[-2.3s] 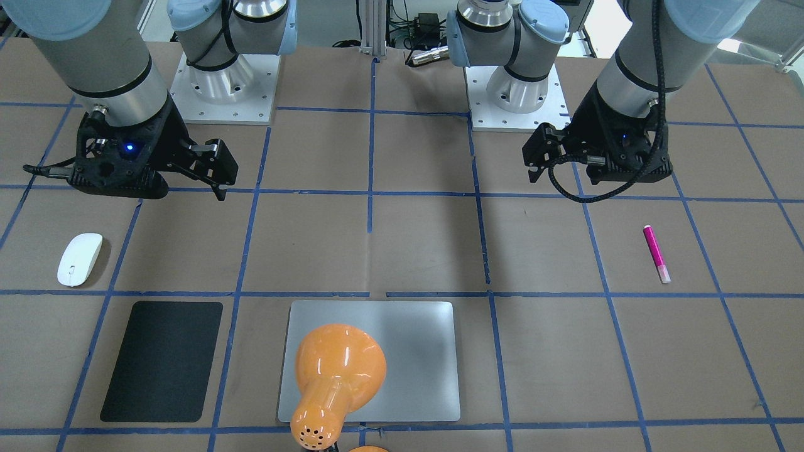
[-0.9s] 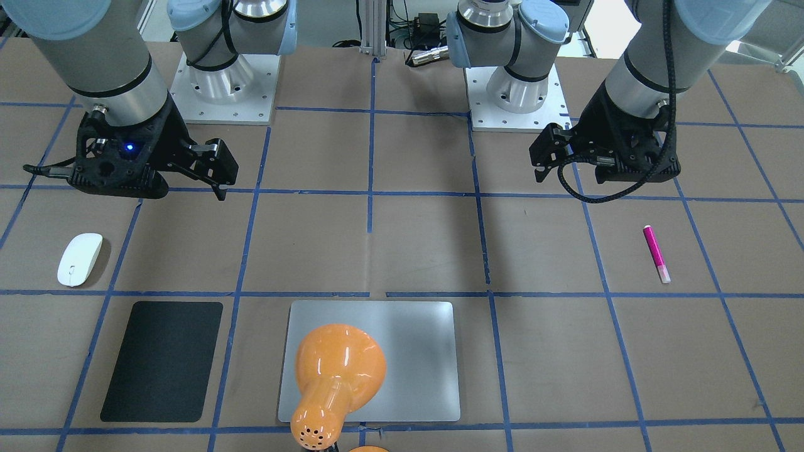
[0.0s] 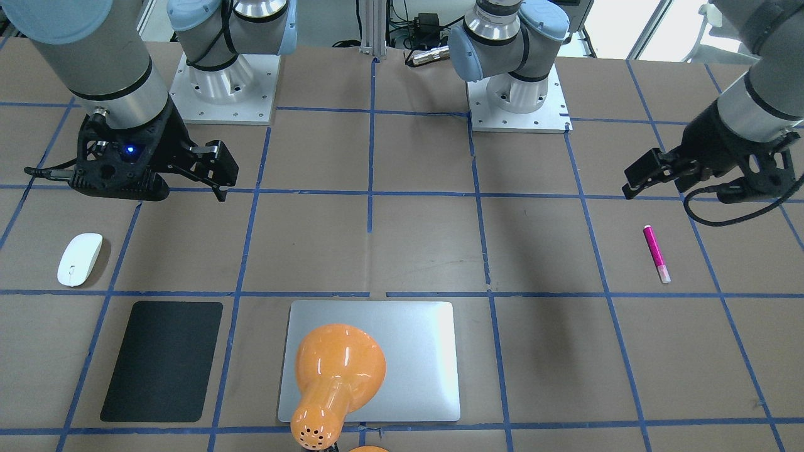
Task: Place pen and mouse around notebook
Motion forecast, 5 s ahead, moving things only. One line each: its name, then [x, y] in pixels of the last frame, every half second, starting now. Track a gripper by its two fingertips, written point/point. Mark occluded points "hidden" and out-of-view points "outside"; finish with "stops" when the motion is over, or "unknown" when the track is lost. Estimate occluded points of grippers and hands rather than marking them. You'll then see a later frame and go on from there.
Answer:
white computer mouse: [79, 259] [79, 259] [79, 259] [79, 259] [79, 259] [79, 259] [79, 258] [82, 255] [70, 266] [76, 282] [118, 308]
pink pen: [656, 254] [656, 254] [656, 254] [656, 254] [656, 254] [656, 254] [656, 254] [656, 254] [656, 254] [647, 257] [619, 265]
robot's left gripper: [674, 189]/[626, 195] [725, 205]/[678, 209] [725, 222]/[682, 225] [703, 232]/[662, 232] [688, 242]/[649, 243] [677, 244]/[640, 249] [670, 246]/[636, 250] [669, 253]/[642, 255] [666, 256]/[646, 257] [661, 257]/[654, 257] [676, 271]/[668, 272]
robot's right gripper: [222, 195]/[159, 192] [222, 197]/[159, 193] [183, 223]/[126, 218] [124, 249]/[74, 245] [105, 266]/[57, 262] [104, 261]/[56, 258] [111, 259]/[64, 258] [99, 260]/[69, 258] [89, 261]/[58, 259] [95, 290]/[61, 289] [175, 338]/[141, 338]

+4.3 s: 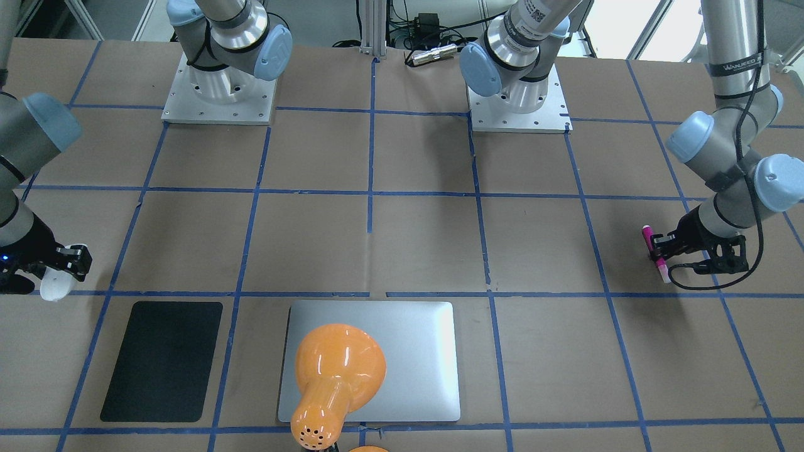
white computer mouse: [62, 274] [104, 300] [146, 326] [176, 344] stops
pink pen: [656, 254] [628, 262] [601, 271] [560, 276] [487, 271] [414, 266] [375, 261] [361, 255] stops
robot's left gripper: [659, 256]/[652, 257] [673, 266]/[665, 267] [655, 275]/[648, 277] [557, 278]/[550, 282] [468, 273]/[463, 279] [407, 265]/[403, 272] [375, 256]/[372, 263] [365, 253]/[362, 260] [365, 254]/[363, 261] [372, 252]/[366, 268] [399, 252]/[381, 291]
robot's right gripper: [83, 275]/[50, 274] [152, 326]/[118, 326] [192, 346]/[159, 345] [198, 350]/[146, 348] [175, 324]/[115, 321] [179, 202]/[111, 200] [203, 183]/[137, 181] [225, 185]/[158, 188] [217, 183]/[149, 186] [210, 185]/[142, 187] [206, 187]/[138, 189]

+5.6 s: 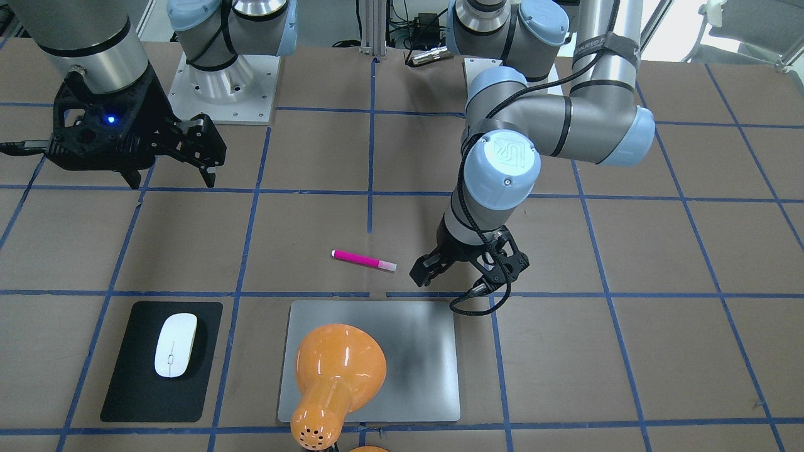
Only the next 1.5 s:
robot's left gripper: [463, 255]/[425, 281] [532, 247]/[483, 258] [580, 225]/[525, 225] [593, 201]/[536, 198]

